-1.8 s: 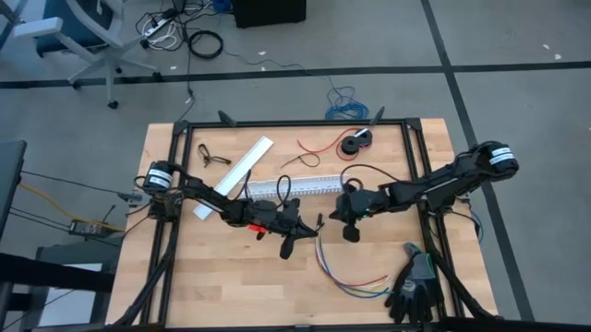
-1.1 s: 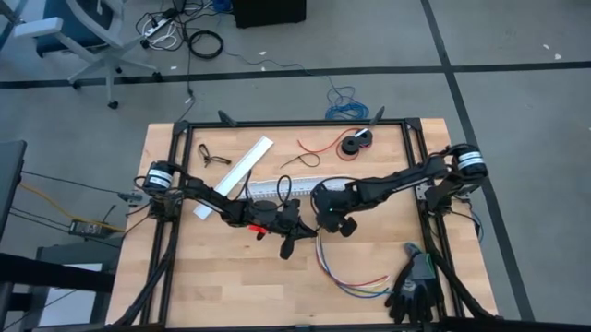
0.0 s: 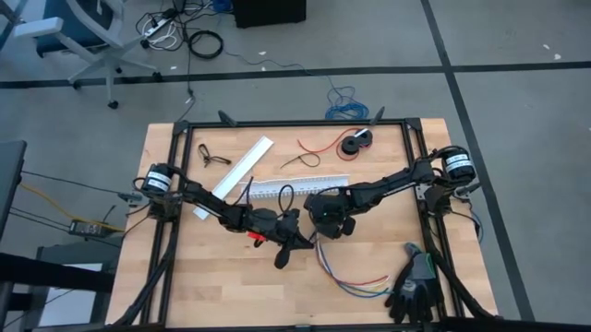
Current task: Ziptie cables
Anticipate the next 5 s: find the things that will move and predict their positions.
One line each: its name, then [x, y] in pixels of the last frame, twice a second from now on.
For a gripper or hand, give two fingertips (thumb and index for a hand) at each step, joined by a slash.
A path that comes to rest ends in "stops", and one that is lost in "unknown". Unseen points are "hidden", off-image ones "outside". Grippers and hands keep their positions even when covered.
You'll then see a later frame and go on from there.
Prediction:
multicolored wire bundle: [337, 273] [335, 272] [329, 264] [322, 257] [316, 251] stops
black zip tie: [314, 240] [311, 242] [310, 244] [309, 247] [308, 249] [308, 250] [308, 250] [307, 247] [305, 241] [304, 235] [304, 232]
robot's left gripper: [313, 247]/[313, 247] [312, 247]/[312, 247] [312, 248]/[312, 248] [310, 255]/[310, 255] [310, 259]/[310, 259] [310, 258]/[310, 258] [311, 254]/[311, 254] [307, 243]/[307, 243] [309, 229]/[309, 229] [312, 224]/[312, 224] [315, 219]/[315, 219]
robot's right gripper: [318, 222]/[315, 220] [311, 227]/[308, 226] [307, 231]/[304, 230] [298, 218]/[297, 218] [296, 205]/[296, 205] [298, 213]/[295, 209] [322, 213]/[321, 208] [320, 232]/[320, 230] [303, 241]/[303, 239] [301, 239]/[301, 235] [299, 231]/[301, 224]

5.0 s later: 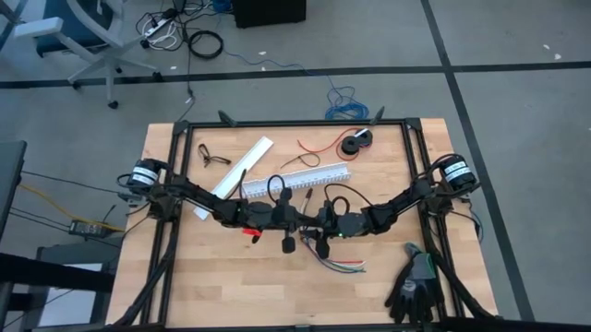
multicolored wire bundle: [316, 247] [316, 246] [320, 245] [324, 245] [327, 243] [328, 243] [328, 243] [328, 243] [329, 242] [333, 241] [336, 240]
black zip tie: [304, 232] [306, 226] [308, 219] [310, 216] [311, 211] [311, 210] [311, 210] [311, 210] [311, 211] [312, 214] [312, 217]
robot's left gripper: [315, 219]/[315, 219] [316, 212]/[316, 212] [314, 205]/[314, 205] [314, 196]/[314, 196] [312, 187]/[312, 187] [310, 184]/[310, 184] [310, 183]/[310, 183] [309, 181]/[309, 181] [311, 187]/[311, 188] [310, 199]/[310, 199] [309, 202]/[309, 204]
robot's right gripper: [299, 231]/[301, 224] [301, 228]/[301, 227] [302, 230]/[302, 230] [307, 233]/[307, 233] [313, 235]/[313, 235] [314, 236]/[314, 236] [315, 236]/[315, 236] [315, 236]/[315, 236] [311, 239]/[312, 237] [309, 231]/[310, 225] [319, 220]/[320, 214]

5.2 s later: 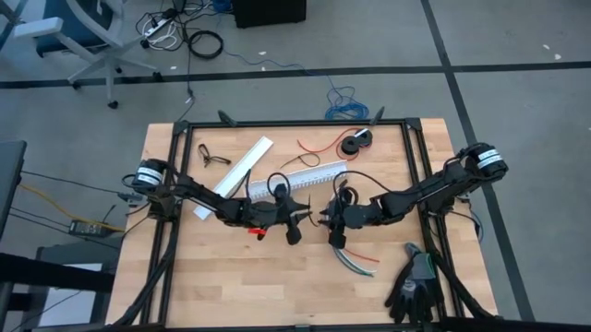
robot's left gripper: [310, 207]/[312, 212] [316, 202]/[319, 212] [314, 192]/[318, 203] [289, 160]/[294, 168] [294, 144]/[296, 151] [304, 149]/[305, 155] [301, 149]/[303, 155] [300, 149]/[302, 154] [309, 145]/[311, 150] [306, 153]/[309, 158] [311, 150]/[314, 154]
robot's right gripper: [318, 221]/[319, 214] [319, 229]/[320, 221] [336, 226]/[338, 219] [346, 215]/[348, 208] [355, 194]/[359, 188] [355, 185]/[358, 179] [353, 176]/[357, 171] stops

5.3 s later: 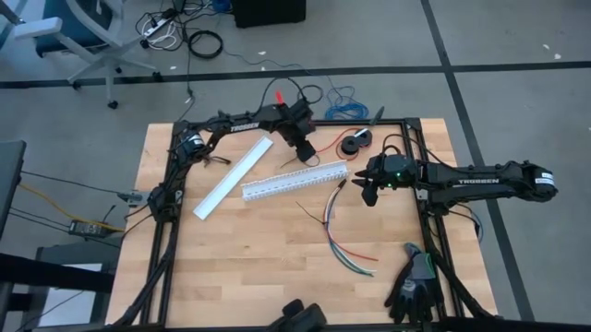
robot's left gripper: [307, 148]/[309, 153] [300, 139]/[301, 145] [304, 152]/[303, 158] [299, 151]/[299, 157] [302, 152]/[302, 156] [293, 157]/[292, 162] [289, 161]/[289, 161] [299, 150]/[299, 150] [296, 147]/[296, 147] [279, 161]/[280, 161] [269, 164]/[269, 164]
robot's right gripper: [352, 181]/[355, 175] [352, 181]/[355, 175] [352, 181]/[355, 175] [352, 180]/[354, 174] [352, 180]/[354, 174] [351, 180]/[354, 174] [351, 180]/[354, 174] [347, 175]/[349, 170] [333, 161]/[335, 157] [313, 154]/[315, 149] [310, 157]/[314, 153]

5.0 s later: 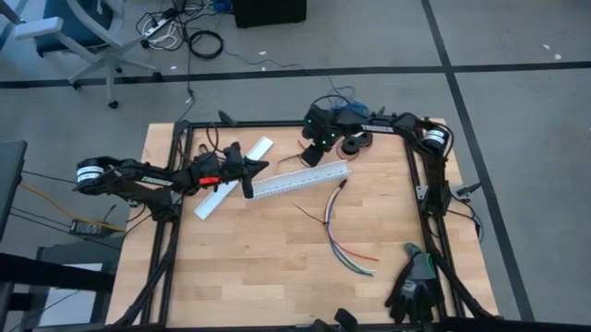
robot's right gripper: [310, 157]/[314, 153] [313, 158]/[316, 155] [315, 164]/[319, 161] [310, 157]/[314, 154] [314, 162]/[318, 159] [313, 162]/[315, 160] [306, 160]/[306, 159] [300, 165]/[301, 163] [301, 171]/[302, 171] [302, 164]/[302, 164] [302, 158]/[303, 157]

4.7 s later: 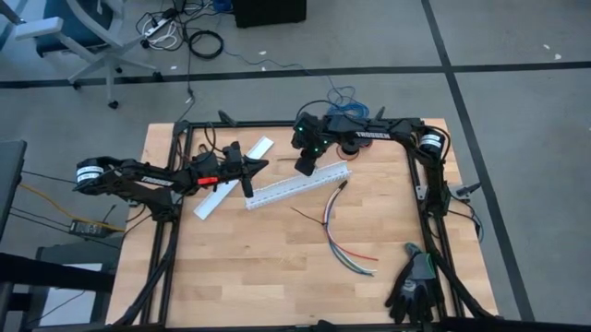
black zip tie: [300, 161] [301, 161] [302, 163] [305, 163] [309, 163] [313, 163] [325, 181] [337, 198] [349, 216] [340, 215] [335, 212]
hand on the left: outside outside outside outside outside [74, 90]/[73, 97] [98, 91]/[96, 98] [121, 92]/[119, 99] [145, 93]/[141, 100] [221, 74]/[217, 81] [214, 91]/[209, 97]
hand on the right: outside outside outside outside outside [61, 19]/[67, 23] [100, 16]/[106, 19] [140, 13]/[145, 16] [179, 10]/[184, 12] [224, 10]/[230, 12] outside
robot's left gripper: [269, 162]/[269, 162] [269, 162]/[269, 162] [269, 161]/[269, 162] [269, 160]/[269, 161] [268, 159]/[269, 160] [269, 162]/[269, 163] [280, 171]/[280, 172] [291, 183]/[291, 184] [305, 200]/[305, 201] stops
robot's right gripper: [302, 160]/[302, 160] [301, 159]/[303, 156] [311, 167]/[313, 163] [313, 165]/[313, 165] [311, 152]/[311, 152] [323, 160]/[323, 160] [341, 173]/[341, 173] [360, 193]/[360, 193] [357, 213]/[357, 213] [347, 213]/[347, 213] [345, 207]/[345, 207]

